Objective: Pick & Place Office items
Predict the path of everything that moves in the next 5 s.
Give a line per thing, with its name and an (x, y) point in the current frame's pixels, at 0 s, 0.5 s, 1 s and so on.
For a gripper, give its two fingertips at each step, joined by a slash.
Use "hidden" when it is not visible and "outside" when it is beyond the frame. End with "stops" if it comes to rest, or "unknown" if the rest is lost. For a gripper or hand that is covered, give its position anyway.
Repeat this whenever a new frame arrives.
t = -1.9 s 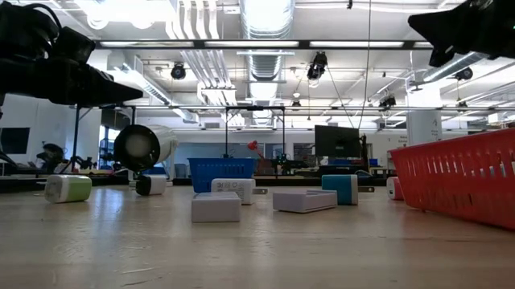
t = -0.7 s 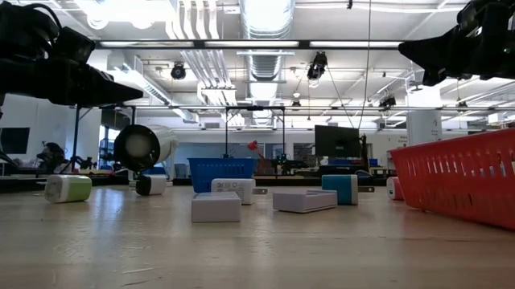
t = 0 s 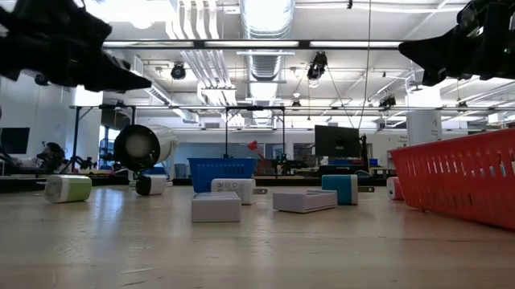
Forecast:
white rectangular charger: (216, 207) (216, 207) (216, 207) (216, 207) (216, 207) (216, 207) (204, 207) (197, 63) (176, 55) (155, 47) (147, 62)
left gripper: (150, 83)/(150, 83) (209, 60)/(211, 59) (221, 95)/(235, 94) (176, 105)/(229, 100) (186, 173)/(248, 164) (187, 212)/(246, 203) (179, 211)/(228, 206) (177, 71)/(204, 61) (165, 57)/(180, 54) (153, 44)/(155, 46) (148, 59)/(147, 62)
right gripper: (398, 47)/(398, 47) (398, 47)/(398, 47) (398, 47)/(398, 47) (398, 47)/(398, 47) (394, 54)/(394, 54) (391, 63)/(391, 63) (389, 64)/(389, 64) (389, 64)/(389, 64) (389, 65)/(389, 65) (389, 66)/(389, 66) (386, 78)/(386, 78)

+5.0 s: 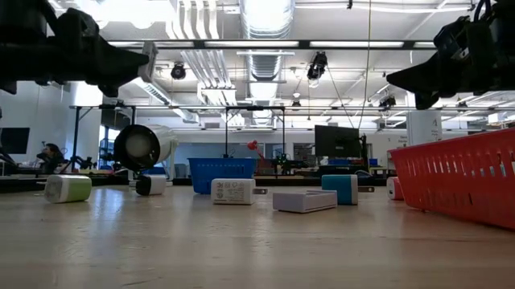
white rectangular charger: (147, 62) (147, 73) (147, 75) (147, 74) (151, 43) (186, 29) (219, 73) (238, 139) hidden hidden hidden
left gripper: (148, 59)/(147, 62) (148, 71)/(147, 73) (148, 74)/(147, 75) (148, 73)/(147, 75) (153, 39)/(151, 43) (189, 27)/(184, 31) (220, 73)/(215, 74) (234, 137)/(234, 137) (231, 160)/(232, 159) (222, 173)/(224, 171) (207, 132)/(209, 130)

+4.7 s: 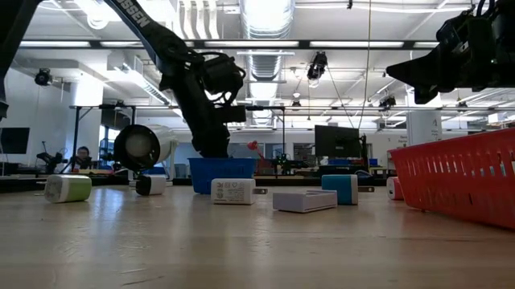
left gripper: (222, 174)/(225, 171) (197, 104)/(198, 102) (172, 33)/(171, 34) (148, 28)/(148, 28) (146, 60)/(146, 60) (147, 78)/(147, 78) (147, 83)/(147, 83) stops
right gripper: (386, 69)/(386, 69) (386, 70)/(386, 70) (386, 71)/(386, 71) (385, 72)/(385, 72) (385, 72)/(385, 72) (384, 75)/(384, 75) (383, 78)/(383, 78) (382, 77)/(382, 77) (378, 75)/(378, 75) (354, 67)/(354, 67) (330, 75)/(328, 75)

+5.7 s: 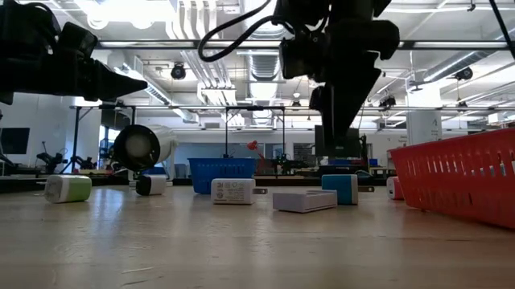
teal and white charger: (340, 189) (340, 189) (341, 189) (341, 189) (335, 165) (304, 52) hidden (400, 6) (416, 10) (421, 23) (418, 33)
right gripper: (336, 146)/(328, 150) (341, 174)/(334, 174) (345, 193)/(338, 188) (345, 198)/(339, 193) (338, 175)/(334, 172) (300, 56)/(301, 59) outside (396, 0)/(398, 6) (414, 3)/(413, 9) (418, 17)/(416, 22) (415, 28)/(414, 32)

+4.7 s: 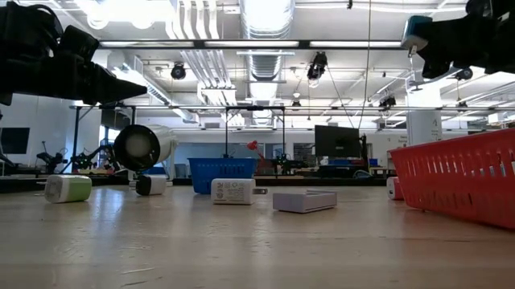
teal and white charger: (418, 34) (418, 33) (418, 33) (404, 23) (397, 5) (441, 19) (469, 51) (475, 92) (473, 130) hidden hidden
right gripper: (415, 28)/(414, 33) (415, 27)/(414, 32) (415, 27)/(414, 32) (400, 18)/(400, 23) (406, 0)/(386, 7) (452, 22)/(428, 27) (488, 57)/(456, 61) (502, 99)/(462, 100) (506, 138)/(457, 137) (485, 115)/(437, 120) (458, 75)/(413, 88)

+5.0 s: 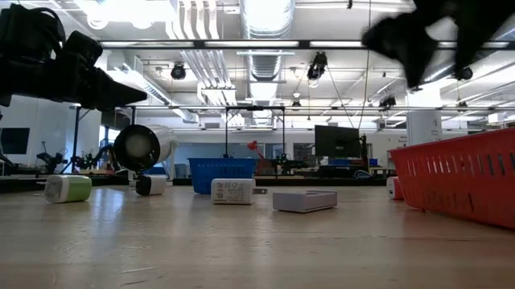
left gripper: (146, 96)/(146, 96) (146, 97)/(146, 97) (146, 97)/(146, 97) (146, 97)/(146, 97) (146, 97)/(146, 97) (146, 97)/(146, 97) (147, 81)/(147, 81) (197, 59)/(197, 59) (241, 69)/(253, 72) (280, 100)/(313, 110) (293, 160)/(332, 161)
right gripper: (458, 75)/(413, 88) (440, 52)/(410, 61) (422, 28)/(407, 34) (405, 5)/(405, 6) (404, 16)/(404, 17) (404, 28)/(404, 28) (402, 34)/(402, 34) stops

